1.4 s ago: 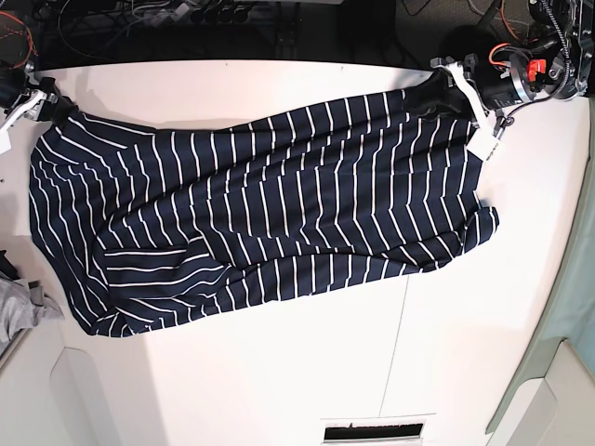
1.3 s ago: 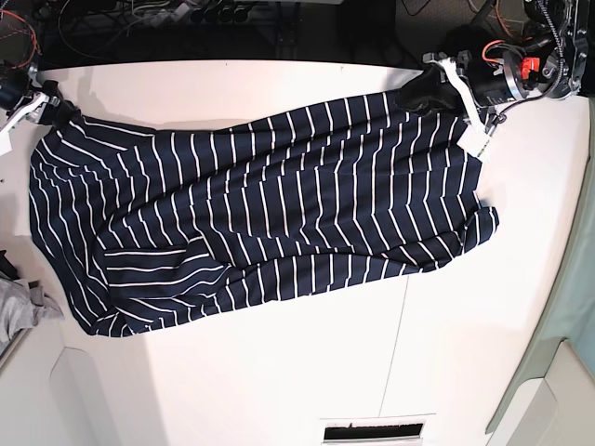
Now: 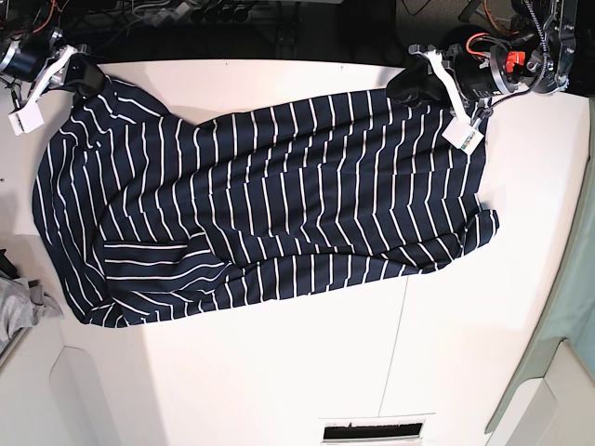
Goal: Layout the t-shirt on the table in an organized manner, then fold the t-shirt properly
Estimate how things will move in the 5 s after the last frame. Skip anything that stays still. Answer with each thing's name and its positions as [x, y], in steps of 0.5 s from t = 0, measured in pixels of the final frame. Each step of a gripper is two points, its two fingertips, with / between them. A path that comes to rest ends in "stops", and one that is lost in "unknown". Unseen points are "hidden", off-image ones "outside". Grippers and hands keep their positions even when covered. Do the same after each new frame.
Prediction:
robot's left gripper: [391, 100]/[381, 93] [391, 100]/[381, 93] [389, 101]/[379, 95] [395, 103]/[385, 96] [417, 112]/[396, 98] [421, 123]/[401, 111] [422, 125]/[401, 113] [412, 117]/[392, 104] [407, 127]/[387, 114] [420, 175]/[400, 161] [454, 239]/[435, 235]
robot's right gripper: [99, 92]/[96, 93] [71, 146]/[48, 149] [46, 111]/[25, 114] [54, 111]/[28, 115] [96, 94]/[69, 96] [96, 87]/[96, 88] [80, 96]/[61, 101] [48, 148]/[23, 150] [75, 280]/[51, 272] [126, 290]/[102, 280] [137, 289]/[113, 280]

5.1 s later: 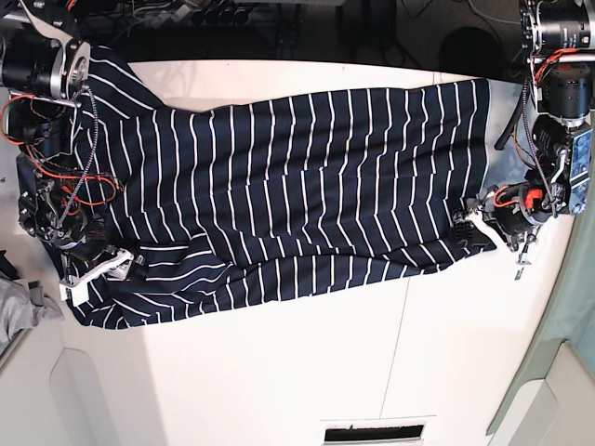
navy striped t-shirt: [254, 191] [254, 191] [254, 191] [255, 191] [255, 190] [255, 191] [261, 196] [281, 215] stops
robot's left gripper: [463, 246]/[443, 245] [475, 257]/[454, 255] [491, 269]/[469, 266] [463, 258]/[445, 252] [459, 257]/[448, 253] [454, 261]/[453, 261] [476, 291]/[475, 291] [498, 312]/[476, 310] [484, 261]/[472, 258] [493, 245]/[489, 244] [475, 249]/[474, 249]
robot's right gripper: [140, 284]/[116, 275] [139, 282]/[114, 273] [138, 282]/[113, 274] [156, 284]/[131, 276] [154, 294]/[129, 285] [142, 295]/[137, 293] [126, 367]/[126, 367] [151, 396]/[116, 391] [139, 324]/[139, 324] [128, 275]/[127, 275] [123, 271]/[123, 271]

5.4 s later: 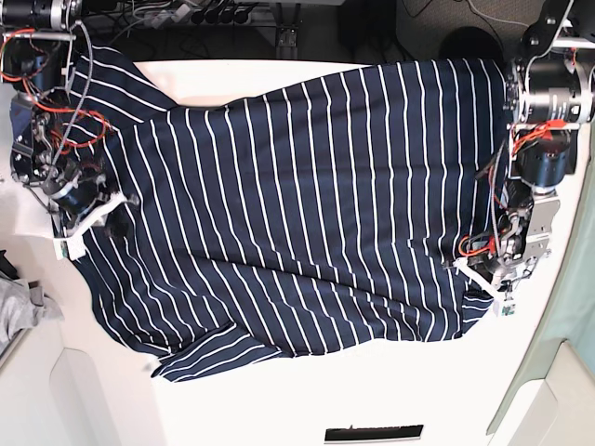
navy striped t-shirt: [280, 215] [275, 209] [275, 207] [278, 207] [279, 207] [279, 207] [279, 207] [277, 207] [274, 207] [269, 221] [269, 233]
robot's left gripper: [456, 269]/[455, 269] [433, 273]/[432, 273] [450, 302]/[449, 302] [457, 244]/[456, 244] [466, 229]/[465, 229] [464, 235]/[463, 234] [457, 262]/[456, 261] [451, 277]/[450, 276] [457, 201]/[456, 200] [448, 211]/[447, 210] [454, 240]/[453, 239]
robot's right gripper: [121, 239]/[121, 239] [104, 193]/[104, 193] [91, 267]/[91, 267] [98, 246]/[98, 246] [97, 237]/[97, 237] [97, 237]/[97, 237] [93, 242]/[93, 242] [84, 244]/[84, 244] [74, 195]/[74, 195] [80, 172]/[80, 172] [80, 203]/[80, 203]

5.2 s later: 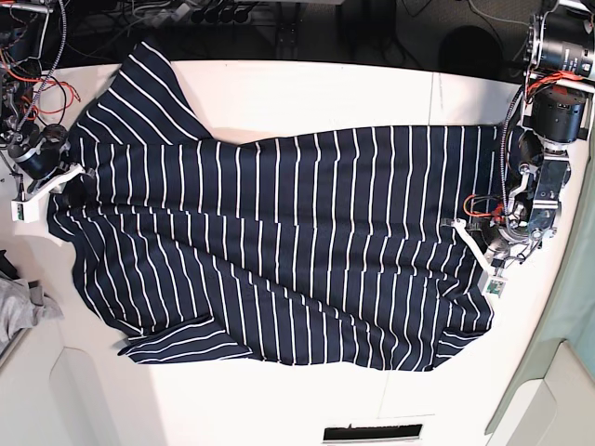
robot's left gripper: [448, 237]/[447, 236] [454, 247]/[441, 238] [459, 189]/[439, 179] [525, 165]/[497, 162] [524, 153]/[497, 151] [532, 141]/[505, 141] [533, 143]/[506, 144] [533, 138]/[508, 141] [537, 151]/[511, 153] [526, 141]/[501, 143] [510, 142]/[484, 141]
robot's right gripper: [79, 210]/[79, 210] [36, 213]/[36, 213] [33, 109]/[33, 109] [45, 101]/[33, 97] [63, 89]/[51, 84] [77, 88]/[65, 83] [80, 90]/[69, 84] [94, 94]/[84, 87] [94, 101]/[84, 94] stops

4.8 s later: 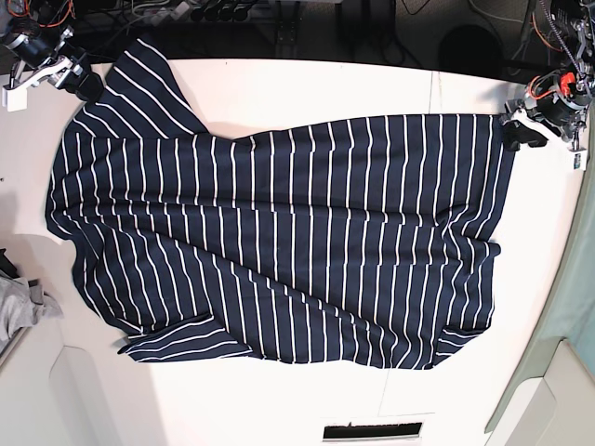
robot's left gripper: [513, 141]/[487, 140] [505, 141]/[479, 139] [504, 141]/[478, 139] [504, 140]/[478, 138] [502, 140]/[477, 138] [490, 138]/[474, 136] [472, 137]/[470, 137] [478, 154]/[476, 154] [494, 158]/[493, 158] [484, 154]/[483, 154] [481, 150]/[479, 150]
robot's right gripper: [94, 101]/[84, 95] [103, 105]/[92, 100] [110, 101]/[99, 96] [102, 102]/[90, 97] [102, 102]/[90, 97] [109, 101]/[97, 96] [111, 99]/[104, 96] [104, 100]/[104, 100] [90, 83]/[90, 83] [94, 85]/[73, 84] [121, 90]/[101, 88]

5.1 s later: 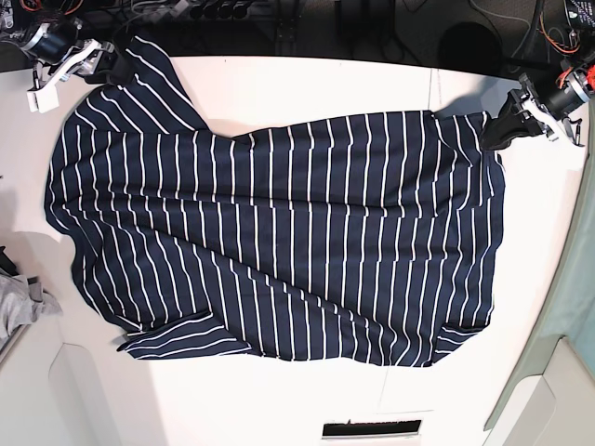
navy striped t-shirt: [270, 230] [270, 230] [271, 230] [272, 230] [274, 221] [275, 214] [275, 213] [274, 211] [275, 226] [276, 245] [278, 251]
robot's left gripper: [481, 150]/[479, 150] [480, 149]/[479, 149] [480, 149]/[479, 149] [486, 156]/[484, 156] [488, 158]/[487, 157] [511, 147]/[510, 147] [515, 159]/[514, 159] [511, 156]/[510, 155] [518, 192]/[517, 192] [496, 213]/[494, 213] [495, 204]/[486, 204]
robot's right gripper: [127, 89]/[107, 87] [141, 91]/[121, 89] [158, 84]/[145, 84] [141, 91]/[140, 91] [117, 73]/[115, 73] [107, 65]/[105, 65] [99, 68]/[98, 68] [101, 52]/[100, 53] [81, 128]/[80, 128] [74, 192]/[73, 191] [115, 210]/[96, 207]

